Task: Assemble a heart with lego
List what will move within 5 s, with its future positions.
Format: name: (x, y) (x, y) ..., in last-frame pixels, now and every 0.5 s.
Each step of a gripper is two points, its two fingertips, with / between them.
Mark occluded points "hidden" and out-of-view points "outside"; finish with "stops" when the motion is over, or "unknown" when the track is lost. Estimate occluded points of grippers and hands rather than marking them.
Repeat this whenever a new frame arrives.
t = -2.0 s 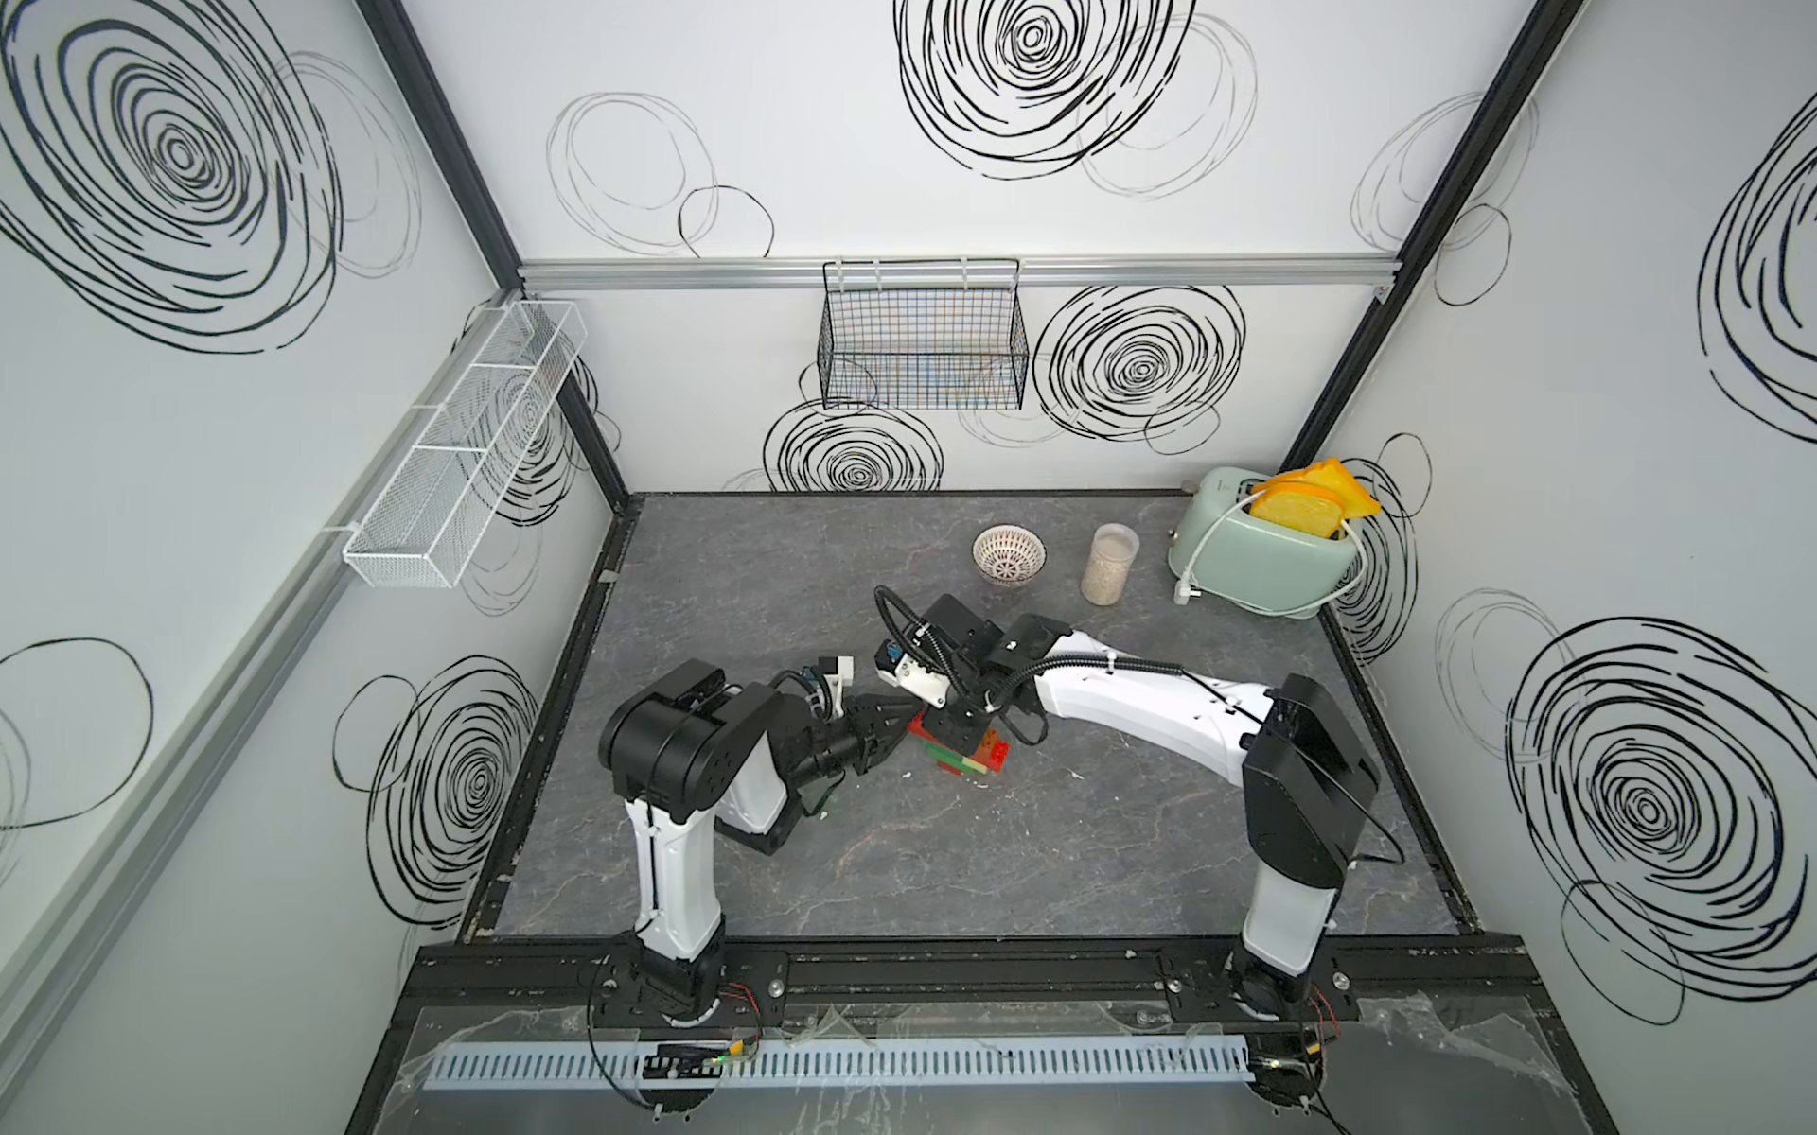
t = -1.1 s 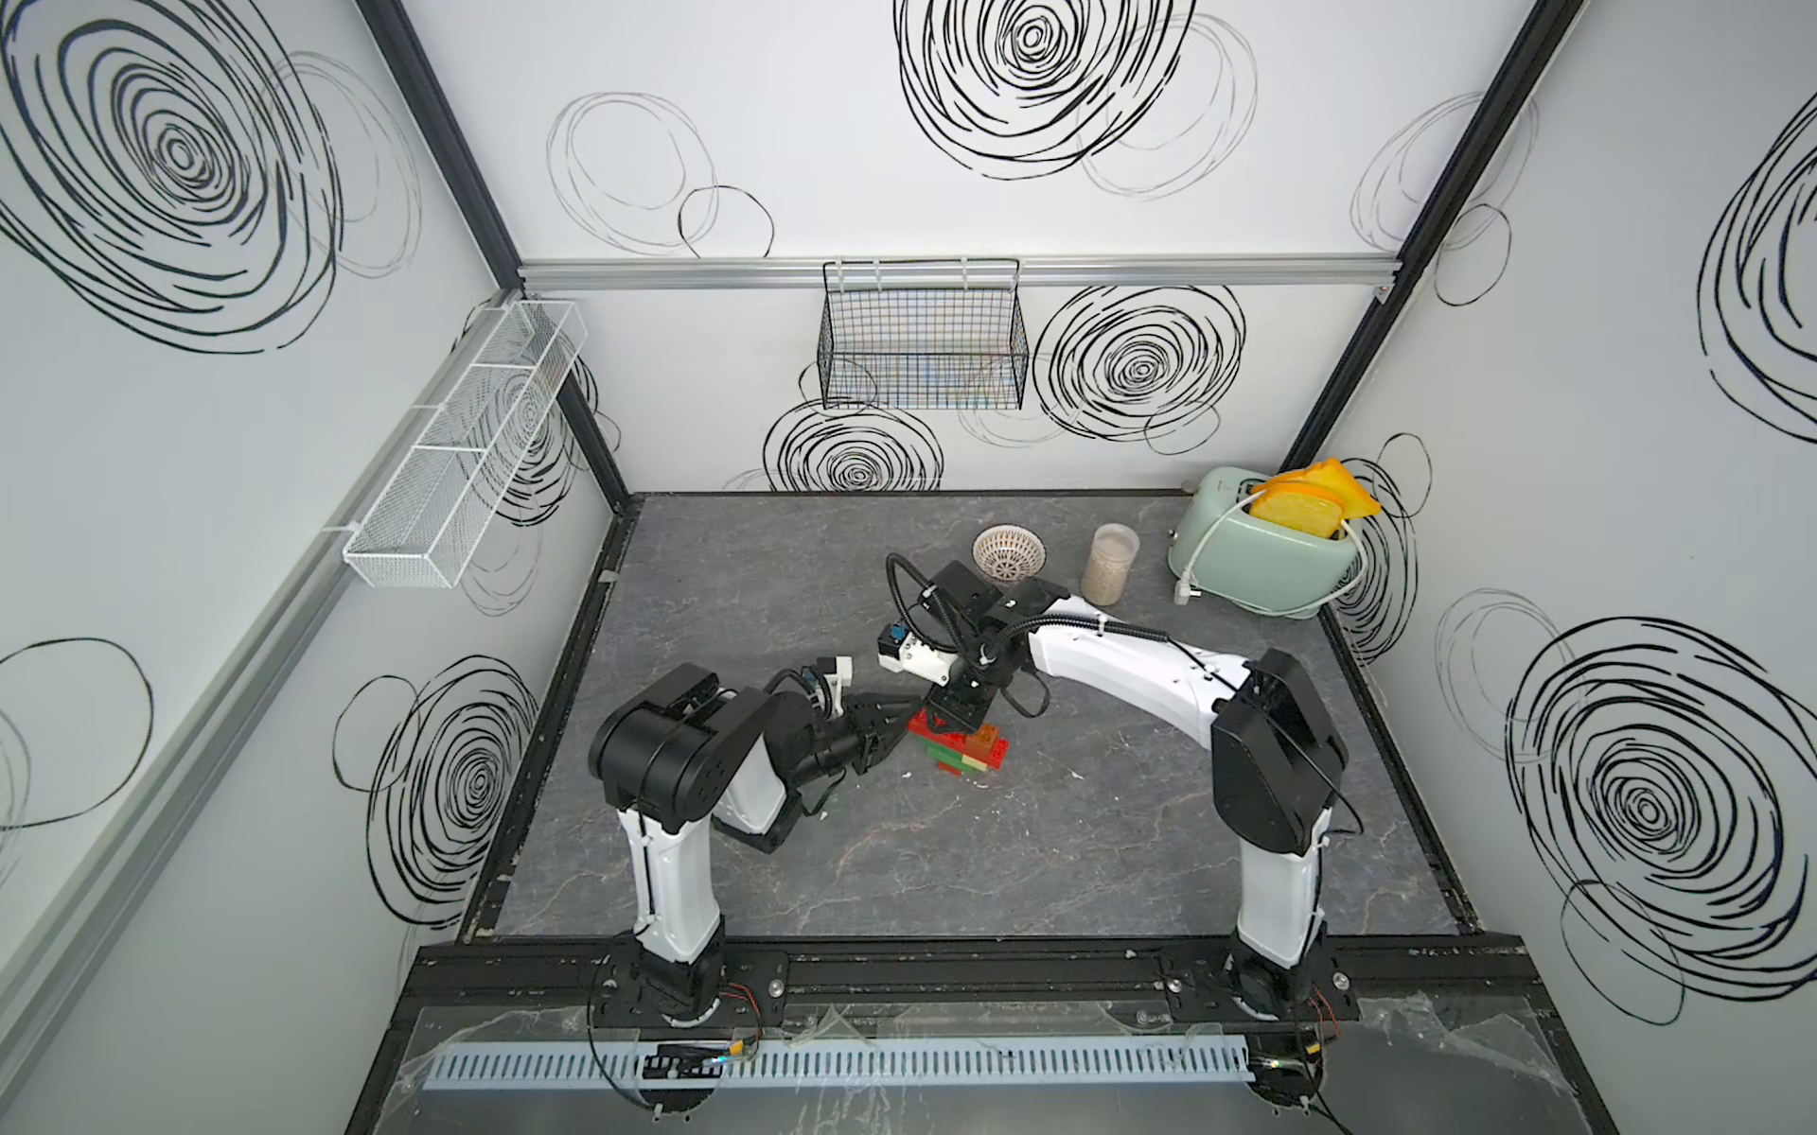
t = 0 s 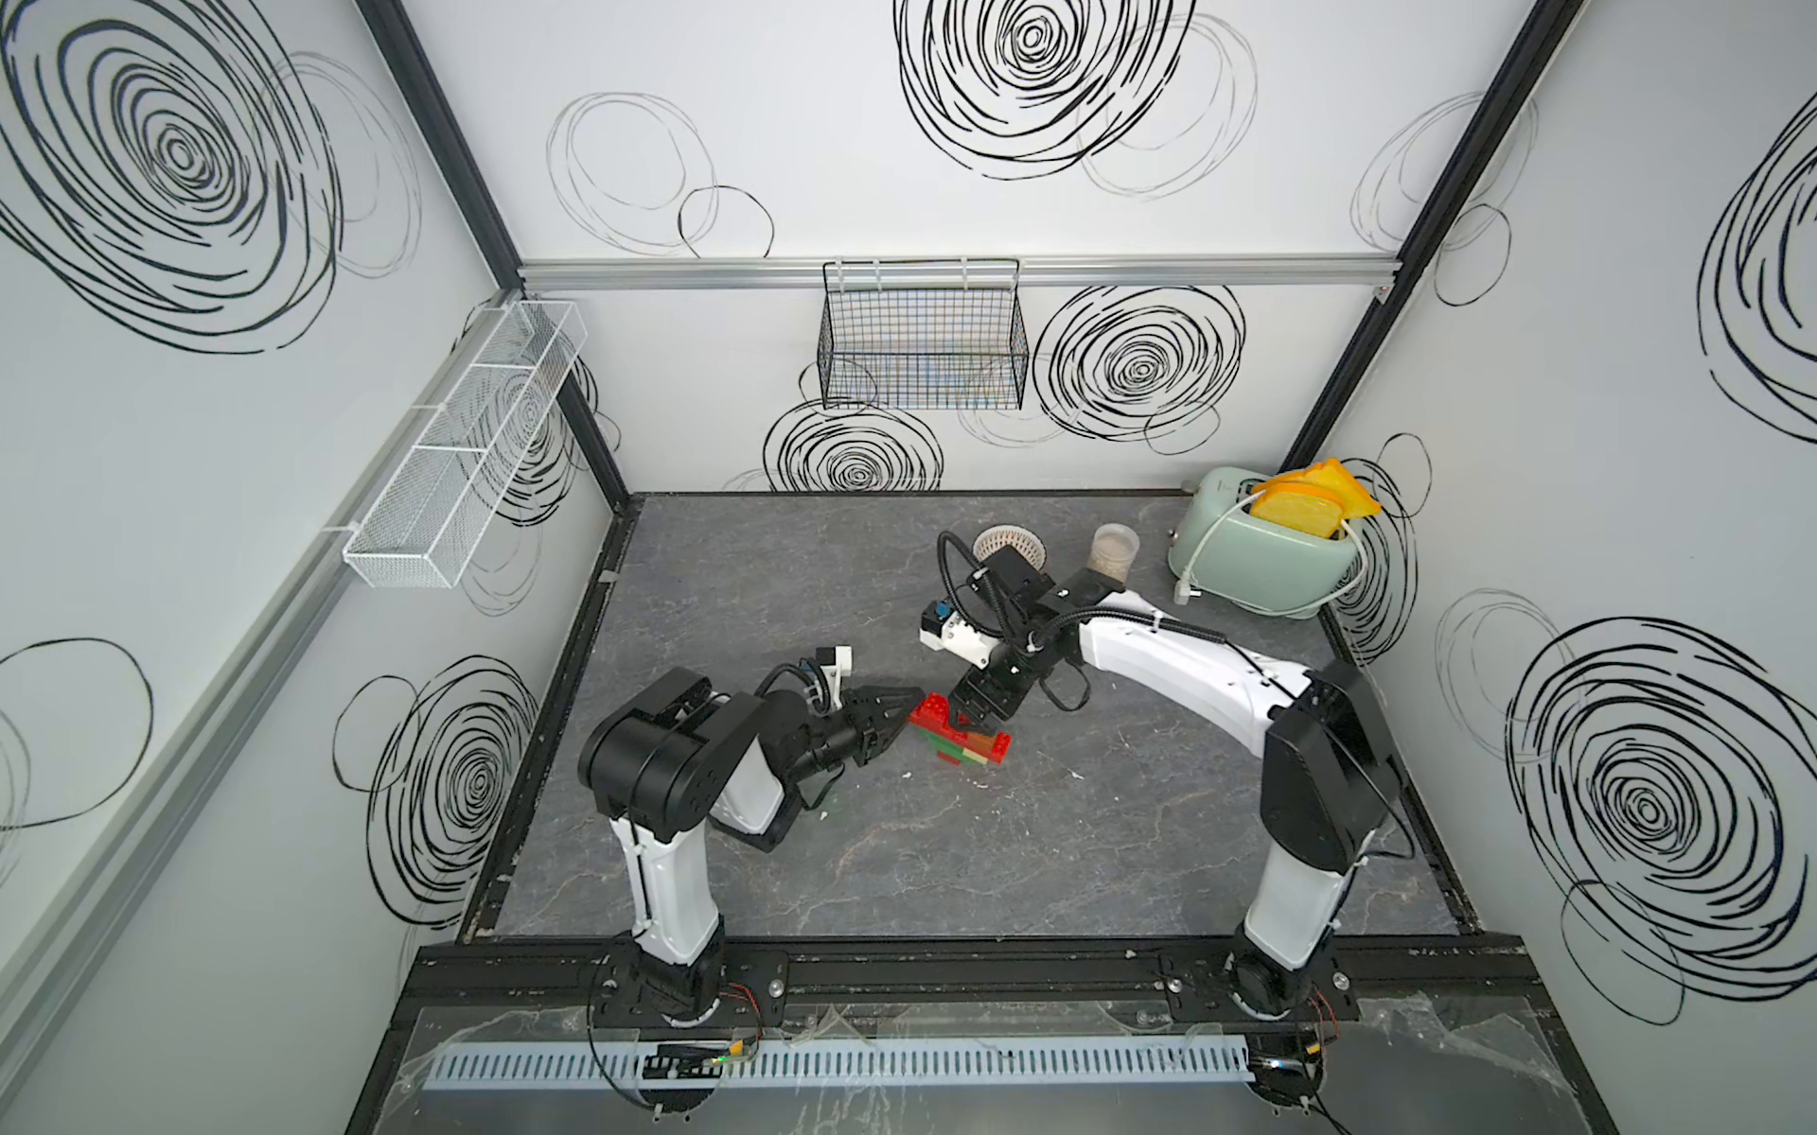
small red lego brick: (940, 709) (937, 709) (937, 709) (940, 706) (951, 695) (960, 701) (960, 695) (980, 692) stops
left gripper: (923, 692)/(914, 712) (926, 692)/(914, 712) (922, 693)/(913, 713) (911, 686)/(904, 709) (883, 658)/(880, 692) (863, 636)/(852, 670) (863, 636)/(849, 670) (849, 621)/(837, 655) (776, 625)/(789, 668) (744, 641)/(769, 690) (752, 624)/(772, 678)
right gripper: (951, 721)/(962, 707) (940, 732)/(951, 715) (946, 745)/(958, 728) (953, 740)/(964, 721) (965, 729)/(977, 707) (968, 732)/(985, 707) (965, 724)/(982, 704) (991, 718)/(1002, 698) (1056, 734)/(1041, 704) (1133, 707)/(1127, 672) (1181, 681)/(1195, 641)

